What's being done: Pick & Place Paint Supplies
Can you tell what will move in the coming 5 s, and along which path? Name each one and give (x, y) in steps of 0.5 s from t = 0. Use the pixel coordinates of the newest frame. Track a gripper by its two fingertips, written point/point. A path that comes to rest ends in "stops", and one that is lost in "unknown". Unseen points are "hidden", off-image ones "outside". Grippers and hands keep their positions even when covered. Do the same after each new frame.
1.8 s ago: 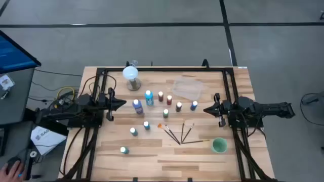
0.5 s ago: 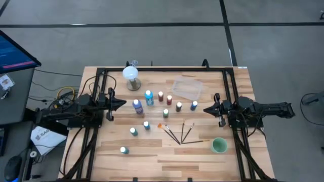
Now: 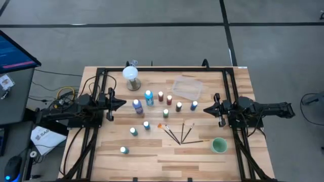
small dark blue paint bottle: (194, 106) (194, 106) (194, 106) (194, 106) (194, 106) (194, 106) (193, 105) (191, 101) (188, 97) (185, 90) (182, 82)
right gripper: (203, 110)/(203, 111) (203, 110)/(203, 111) (203, 109)/(203, 110) (206, 101)/(206, 102) (204, 96)/(204, 100) (198, 99)/(199, 105) (193, 100)/(194, 109) (191, 97)/(191, 104) (189, 93)/(189, 98) (186, 86)/(185, 91) (183, 79)/(181, 83)

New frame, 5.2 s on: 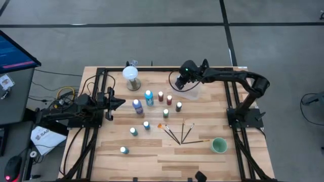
small black paint bottle: (179, 107) (179, 107) (179, 107) (179, 107) (179, 107) (179, 107) (179, 107) (181, 93) (181, 82) (177, 83) (177, 83)
right gripper: (182, 76)/(179, 80) (181, 76)/(178, 80) (183, 73)/(178, 81) (181, 95)/(180, 104) (180, 101)/(180, 108) (179, 102)/(179, 108) (179, 103)/(178, 108) (182, 89)/(180, 94) (183, 78)/(180, 83) (179, 79)/(176, 83) (178, 80)/(175, 84)

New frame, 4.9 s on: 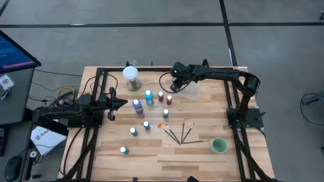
small red paint bottle: (169, 100) (169, 100) (169, 100) (169, 100) (169, 100) (169, 100) (169, 100) (171, 92) (183, 80) stops
left gripper: (128, 101)/(128, 102) (124, 99)/(124, 100) (122, 98)/(122, 99) stops
right gripper: (178, 80)/(175, 84) (179, 78)/(174, 85) (177, 79)/(173, 87) (174, 83)/(171, 91) (172, 88)/(170, 97) (170, 94)/(168, 102) (170, 96)/(168, 101) (172, 88)/(171, 93) (185, 76)/(183, 80) stops

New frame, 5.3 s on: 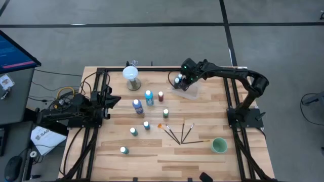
right gripper: (186, 77)/(183, 81) (186, 77)/(183, 81) (187, 76)/(182, 83) (179, 88)/(176, 95) (171, 99)/(170, 107) (167, 106)/(167, 114) (167, 107)/(167, 115) stops

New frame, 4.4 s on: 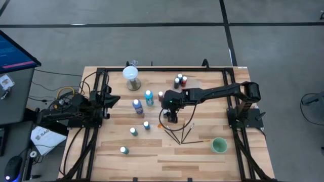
small green paint bottle: (166, 114) (166, 113) (167, 113) (172, 104) (181, 89) (184, 85) (187, 84) (190, 83) (188, 83) (188, 83) hidden
right gripper: (166, 109)/(167, 116) (167, 109)/(167, 115) (167, 109)/(168, 114) (173, 100)/(173, 104) (182, 85)/(181, 89) (186, 81)/(184, 86) (189, 81)/(186, 85) (191, 80)/(188, 84) (190, 80)/(187, 84) (190, 79)/(186, 85) (190, 76)/(185, 84)

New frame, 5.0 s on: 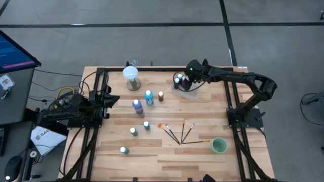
small brown paint bottle: (160, 97) (160, 97) (160, 97) (160, 97) (160, 97) (161, 95) (172, 87) (190, 79) (193, 83) stops
right gripper: (190, 76)/(185, 84) (178, 82)/(175, 90) (166, 89)/(164, 97) (161, 91)/(160, 100) (161, 92)/(160, 99) (162, 91)/(161, 96) (174, 83)/(173, 88) (192, 76)/(190, 80) (195, 80)/(193, 84) stops

